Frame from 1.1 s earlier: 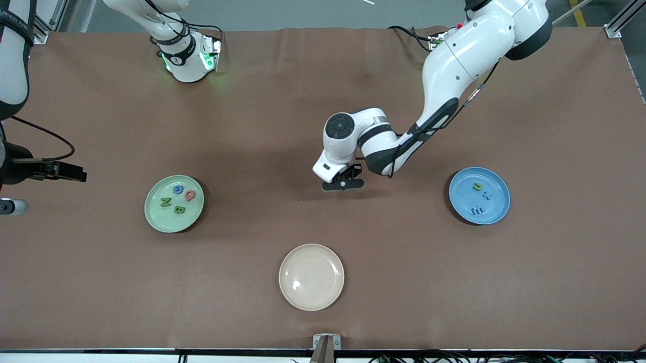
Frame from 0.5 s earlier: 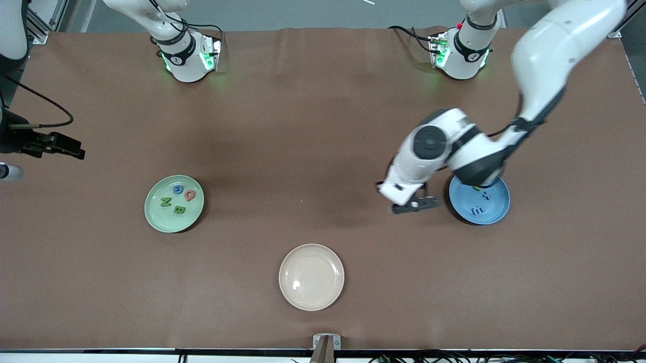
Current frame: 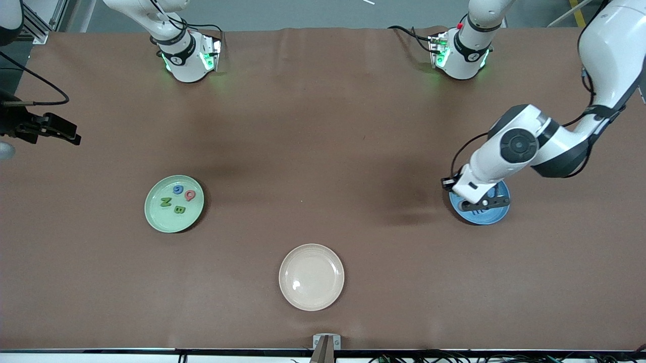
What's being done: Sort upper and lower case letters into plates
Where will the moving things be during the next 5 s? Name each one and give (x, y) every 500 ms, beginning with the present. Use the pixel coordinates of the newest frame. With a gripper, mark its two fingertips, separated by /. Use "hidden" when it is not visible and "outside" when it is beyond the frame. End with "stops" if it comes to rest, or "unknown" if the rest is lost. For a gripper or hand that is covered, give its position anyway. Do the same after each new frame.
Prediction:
robot's left gripper: (451, 189)/(459, 187) (475, 177)/(483, 177) (464, 179)/(472, 179) (462, 183)/(469, 184) (465, 187)/(487, 187) (480, 186)/(508, 183) (470, 184)/(497, 182) (449, 180)/(478, 177) (437, 177)/(465, 173) (450, 182)/(478, 176) (476, 179)/(506, 174)

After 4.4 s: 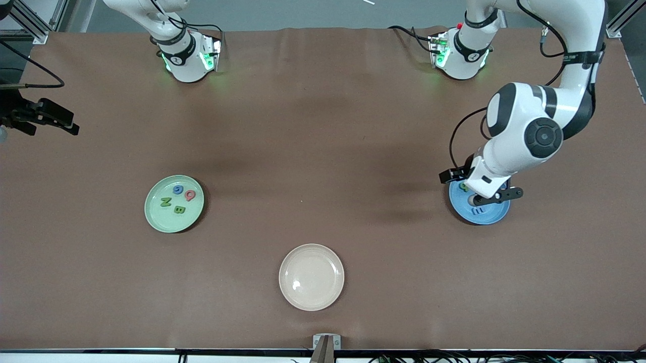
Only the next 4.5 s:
robot's left gripper: (444, 181)/(473, 175) (473, 179)/(502, 174) (485, 176)/(514, 173) (491, 176)/(521, 173) (538, 160)/(571, 156) (568, 131)/(607, 128) (543, 139)/(583, 138) (542, 150)/(581, 148) (534, 165)/(572, 163) (549, 166)/(589, 164)

